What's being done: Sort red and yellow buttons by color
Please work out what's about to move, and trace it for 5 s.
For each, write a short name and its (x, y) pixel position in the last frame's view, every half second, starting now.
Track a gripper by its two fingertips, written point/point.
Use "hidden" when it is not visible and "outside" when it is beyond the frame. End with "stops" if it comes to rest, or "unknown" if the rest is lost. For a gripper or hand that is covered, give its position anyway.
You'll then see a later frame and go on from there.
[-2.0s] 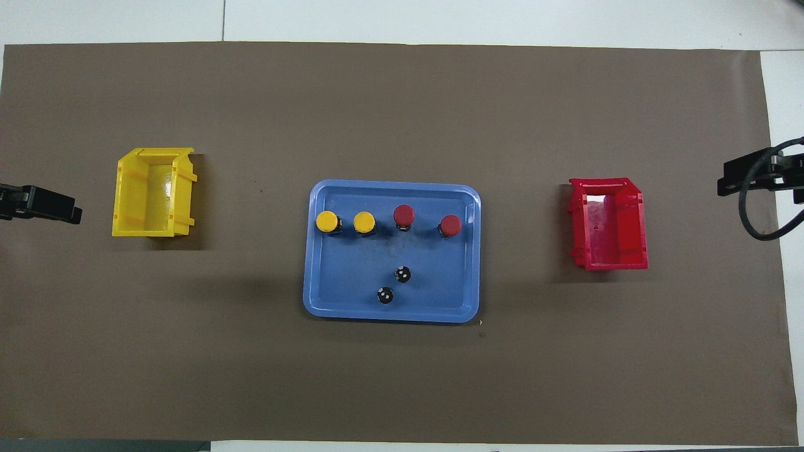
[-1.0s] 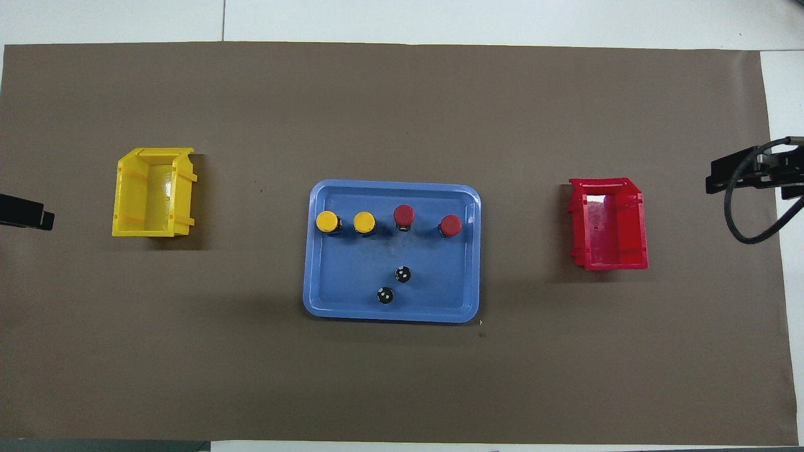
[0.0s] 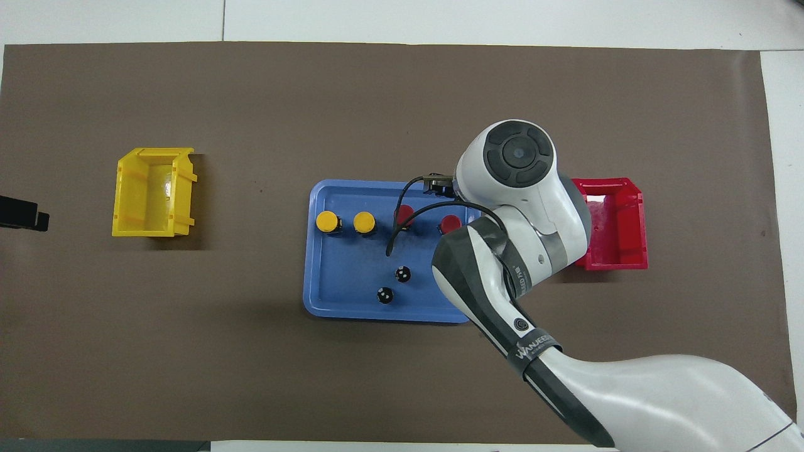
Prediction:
yellow button: (328, 222) (328, 222) (328, 222) (328, 222) (328, 222) (328, 222) (328, 222) (327, 220) (236, 203) (145, 194) (132, 200)
robot's left gripper: (39, 221)/outside (35, 221)/outside (37, 224)/outside (47, 215)/outside (256, 183)/(204, 191) (322, 199)/(284, 206) (339, 217)/(302, 223) (334, 214)/(315, 219) (271, 198)/(248, 202) (122, 185)/(99, 186) (140, 195)/(119, 195)
robot's right gripper: (489, 195)/(441, 190) (479, 214)/(434, 211) (469, 222)/(434, 221) (470, 212)/(450, 212) (650, 180)/(625, 182) (650, 215)/(628, 217) (632, 232)/(611, 234) (630, 242)/(609, 244) (619, 242)/(599, 245) (621, 244)/(599, 246) (637, 233)/(601, 238)

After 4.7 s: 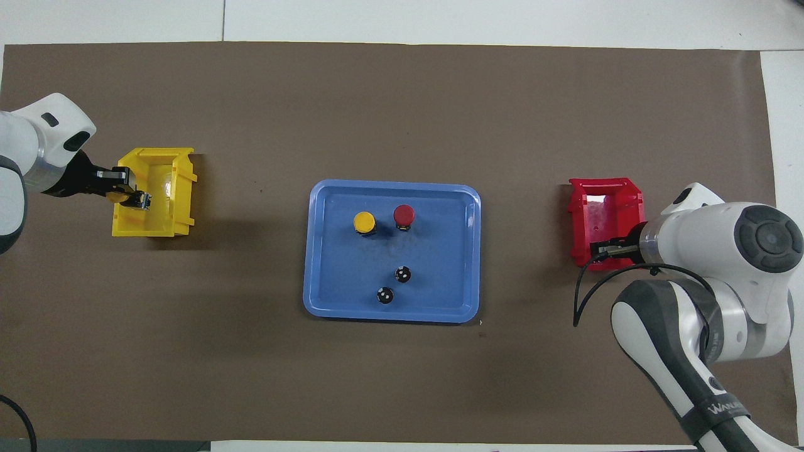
red button: (403, 217) (403, 217) (403, 217) hidden hidden hidden hidden hidden hidden hidden (609, 215)
yellow button: (127, 197) (135, 202) (144, 207) (146, 208) (146, 208) hidden (146, 208) stops
yellow button: (364, 223) (364, 223) (364, 223) (364, 223) (364, 223) (364, 223) (364, 223) (364, 223) (364, 223) (252, 181) (147, 147)
robot's left gripper: (129, 188)/(106, 189) (149, 202)/(128, 203) (159, 201)/(118, 203) (117, 186)/(89, 187) (137, 169)/(79, 174) (234, 172)/(178, 181) (359, 195)/(314, 208) (381, 210)/(345, 221) (371, 213)/(352, 220) (290, 172)/(267, 179) (127, 131)/(104, 134)
robot's right gripper: (626, 244)/(597, 247) (631, 207)/(592, 212) (447, 191)/(409, 188) (417, 202)/(383, 200) (418, 213)/(388, 212) (428, 198)/(408, 197) (617, 167)/(593, 168) (638, 198)/(616, 199) (624, 208)/(603, 209) (620, 211)/(600, 213) (639, 203)/(601, 206)

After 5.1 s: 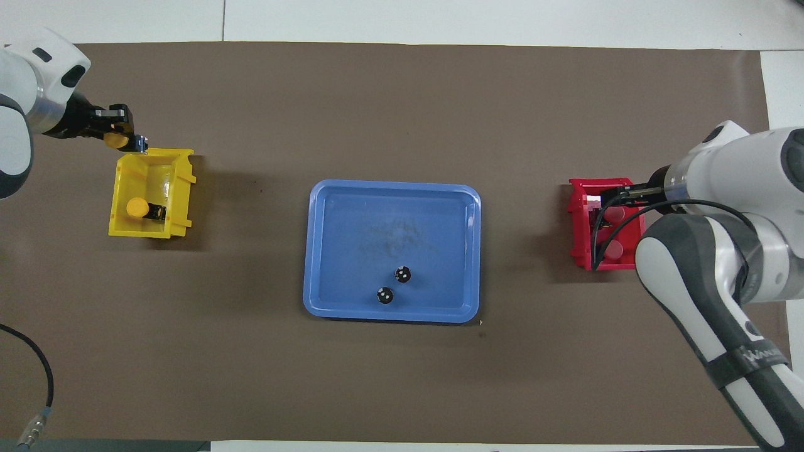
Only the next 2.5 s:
yellow button: (124, 141) (135, 152) (146, 164) (152, 171) stops
robot's left gripper: (127, 130)/(104, 133) (140, 152)/(119, 153) (155, 162)/(135, 162) (161, 162)/(134, 162) (155, 153)/(113, 153) (119, 167)/(62, 165)
robot's right gripper: (654, 195)/(608, 199) (753, 195)/(686, 196) outside/(738, 203) stops

